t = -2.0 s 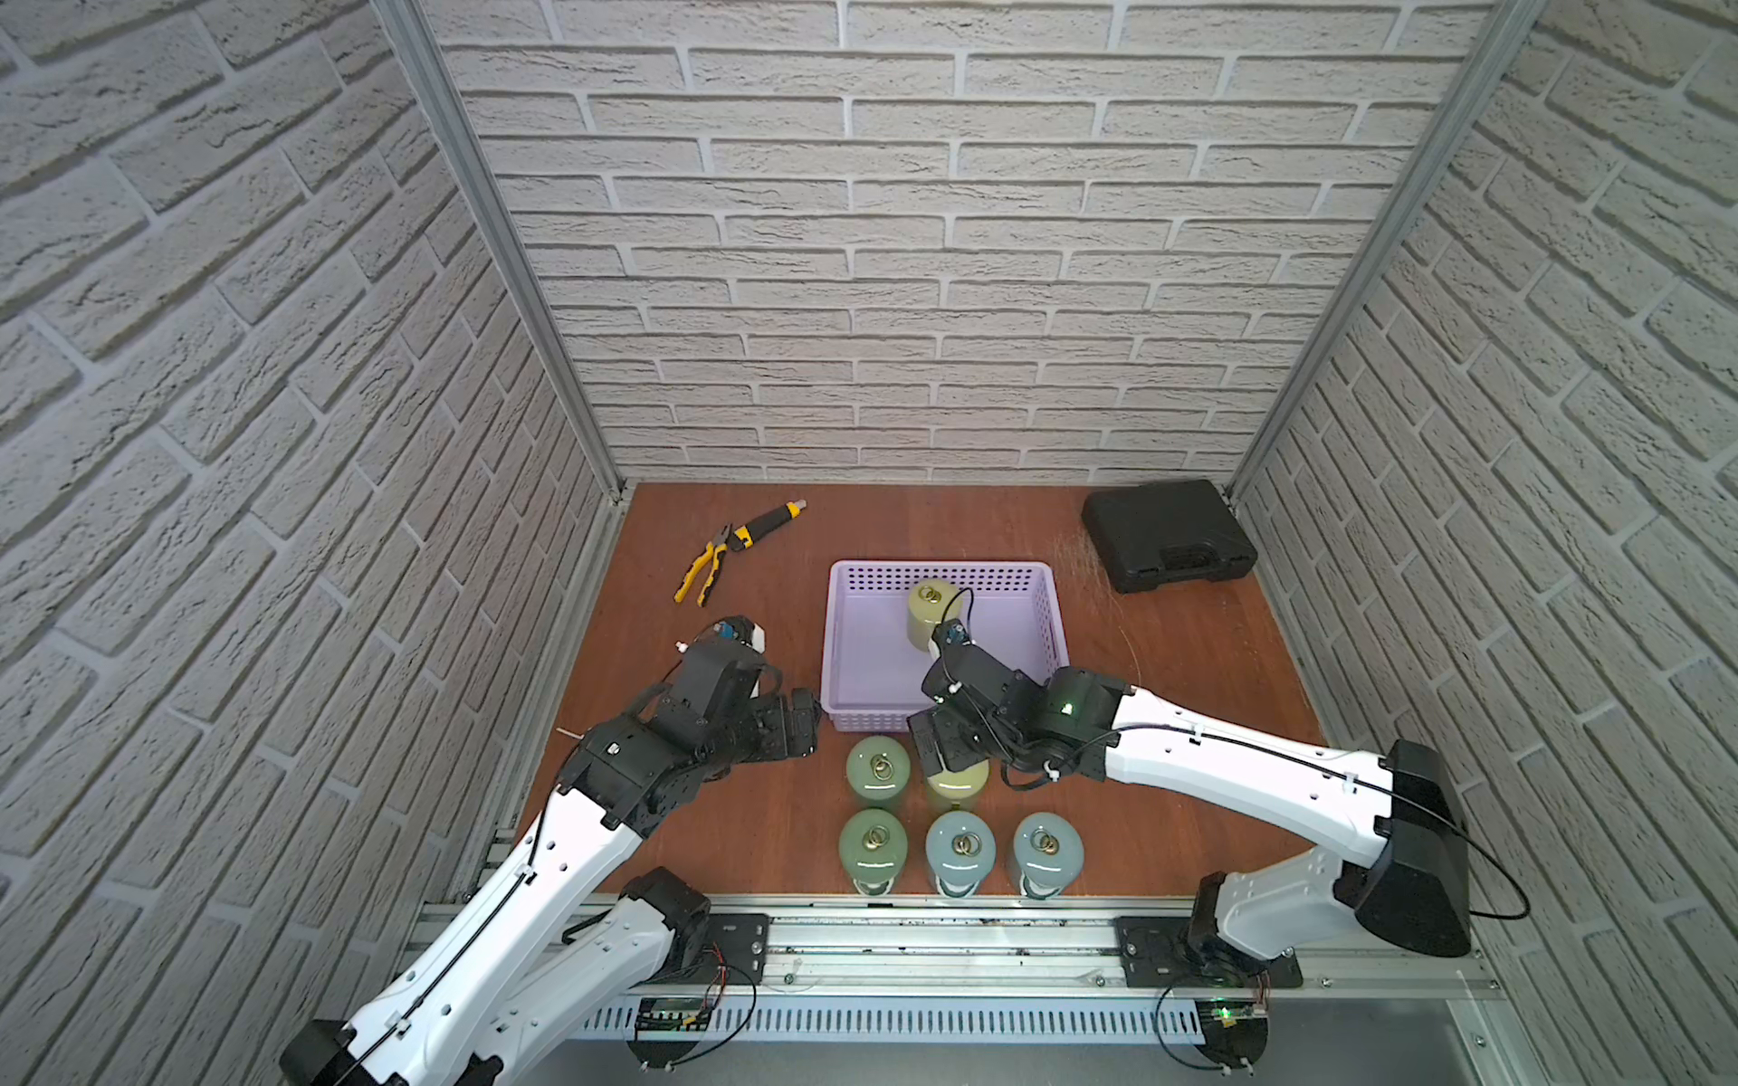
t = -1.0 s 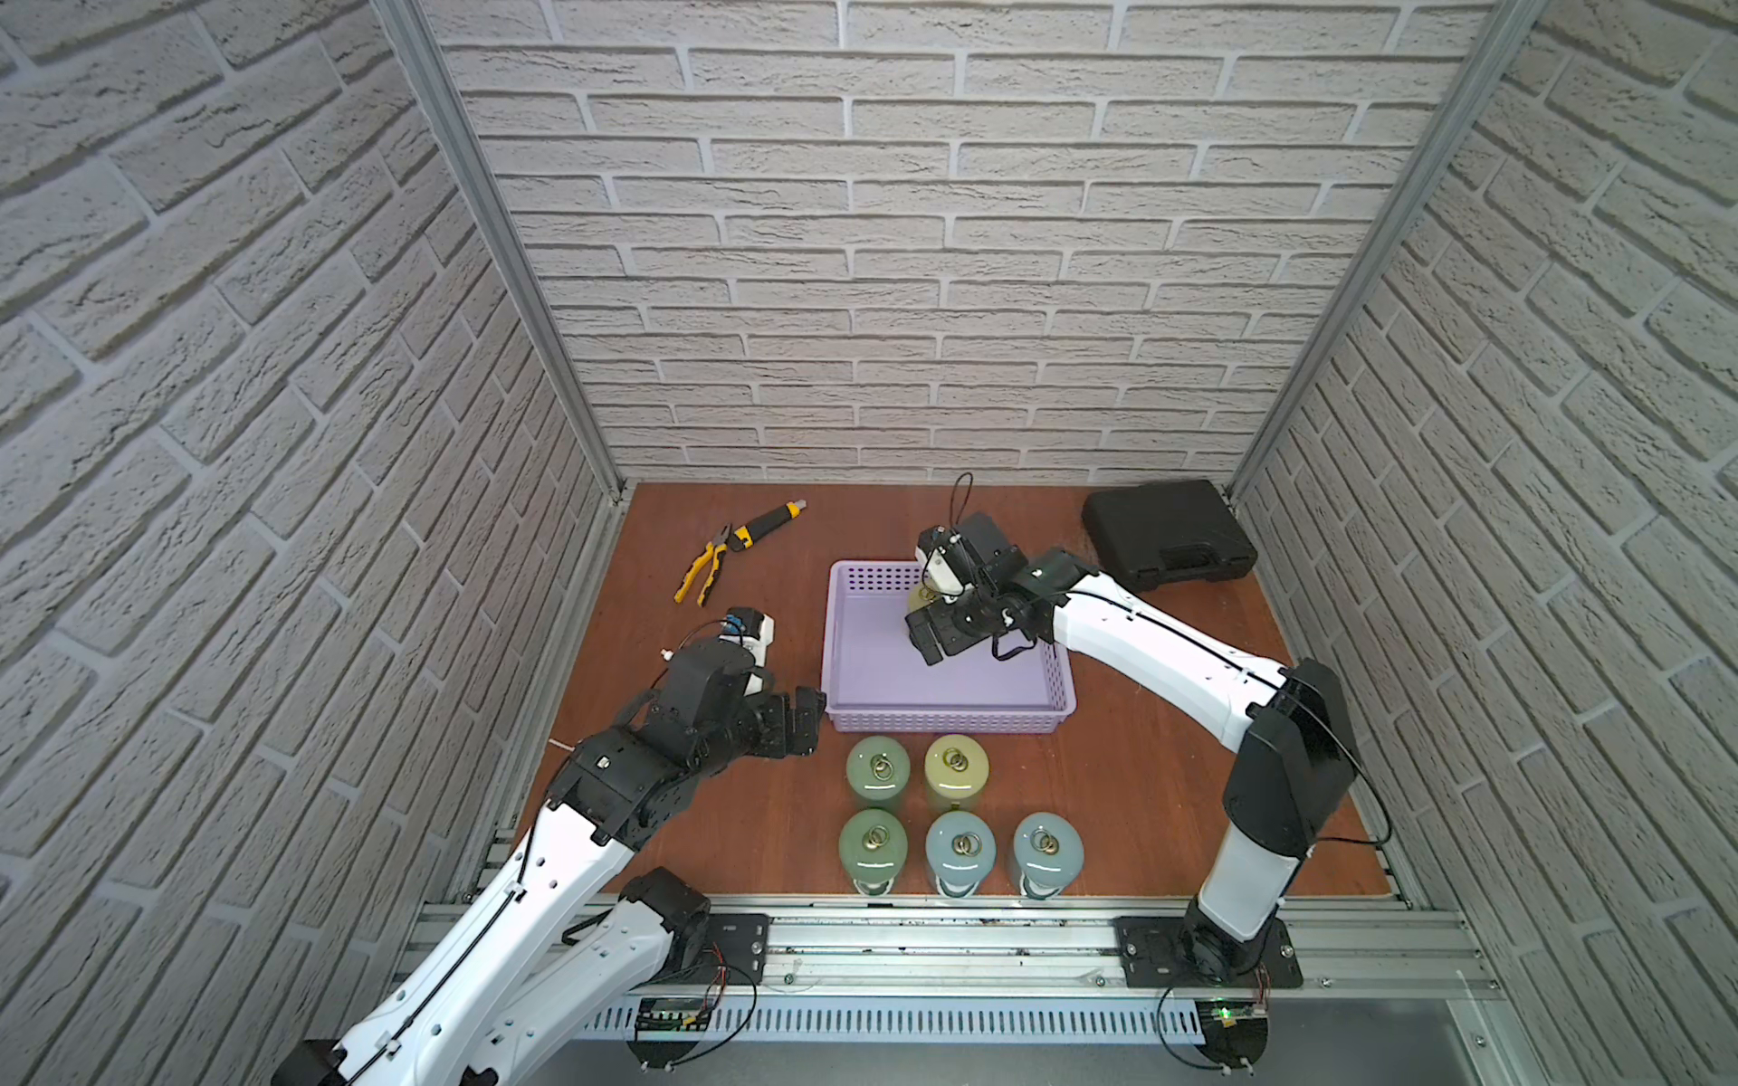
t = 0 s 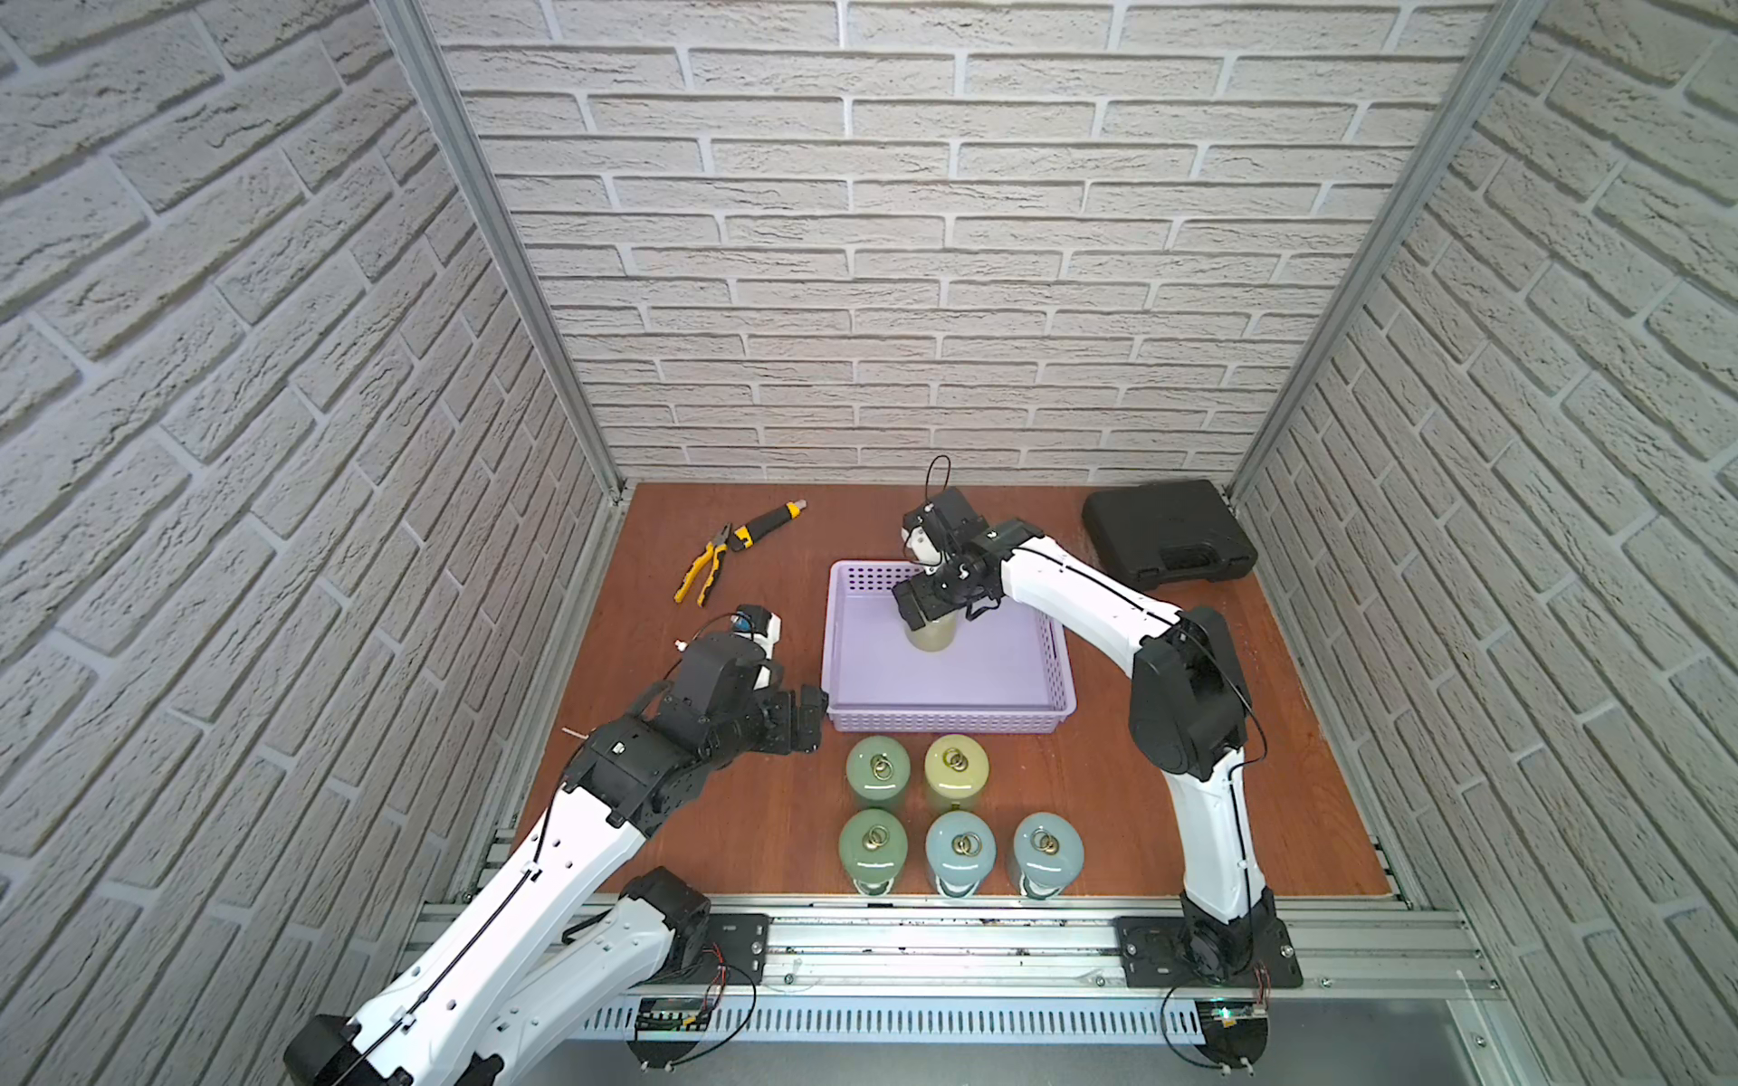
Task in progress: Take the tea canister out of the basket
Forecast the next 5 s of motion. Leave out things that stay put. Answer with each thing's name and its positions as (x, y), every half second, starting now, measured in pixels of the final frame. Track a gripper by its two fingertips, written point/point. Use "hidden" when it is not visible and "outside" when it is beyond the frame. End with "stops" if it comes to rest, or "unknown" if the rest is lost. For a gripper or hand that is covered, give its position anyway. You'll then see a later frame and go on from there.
yellow-green tea canister: (931, 614) (931, 614) (931, 614) (934, 616) (947, 611) (964, 619) (985, 640) (1006, 663) (1028, 690) (1037, 725) (1040, 748)
robot's right gripper: (903, 609)/(956, 586) (905, 620)/(957, 597) (912, 617)/(956, 599) (914, 619)/(960, 600) (923, 616)/(969, 597) (944, 611)/(994, 592) (964, 639)/(1017, 619) (982, 668)/(1037, 647) (998, 705)/(1055, 682) (1009, 742)/(1068, 719) (1014, 759)/(1074, 739)

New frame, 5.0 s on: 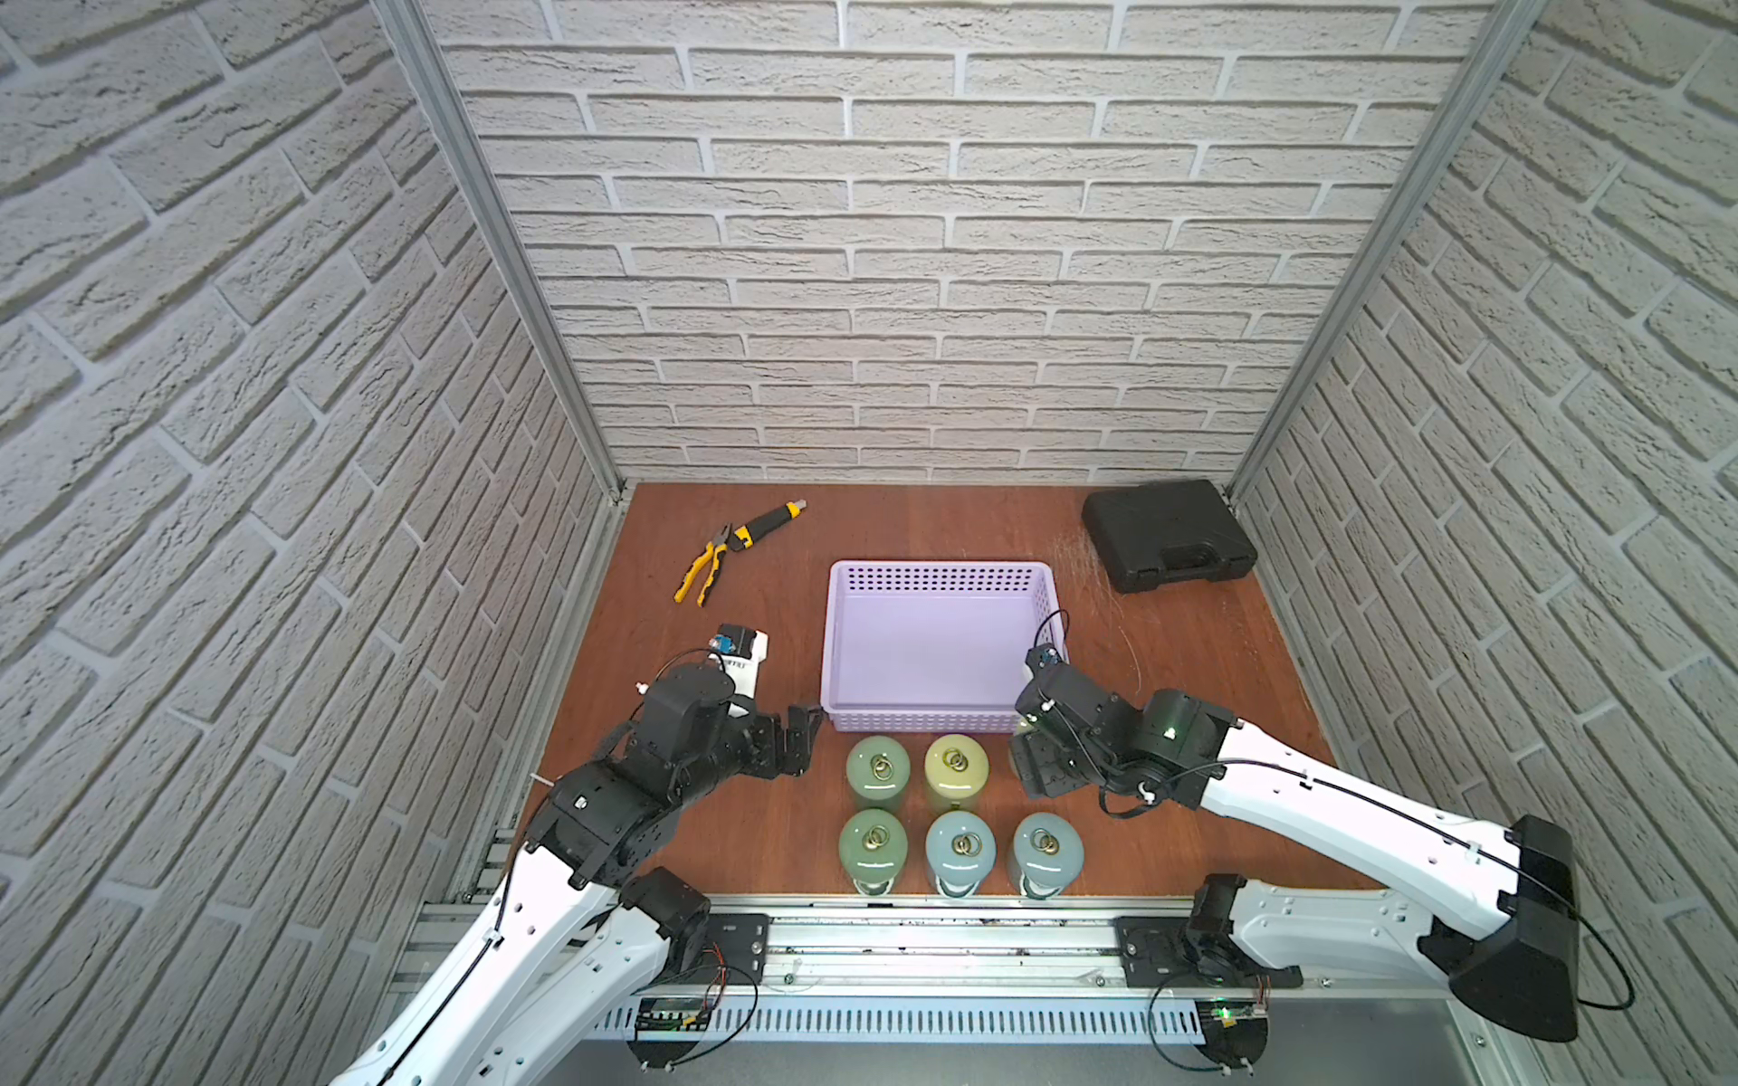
robot's left gripper: (751, 702)/(821, 713) (752, 705)/(822, 715) (752, 706)/(822, 717) (752, 707)/(822, 718) (752, 707)/(822, 718) (752, 707)/(821, 718) (746, 699)/(817, 708) (733, 669)/(807, 684) (656, 625)/(733, 634) (657, 650)/(724, 651) (683, 639)/(745, 646)
robot's right gripper: (1014, 759)/(1073, 740) (998, 760)/(1057, 746) (993, 765)/(1051, 753) (997, 775)/(1055, 764) (997, 776)/(1055, 765) (994, 772)/(1061, 760) (1000, 747)/(1071, 736) (1047, 711)/(1123, 701) (1137, 668)/(1218, 671) (1148, 664)/(1223, 674) (1142, 654)/(1214, 665)

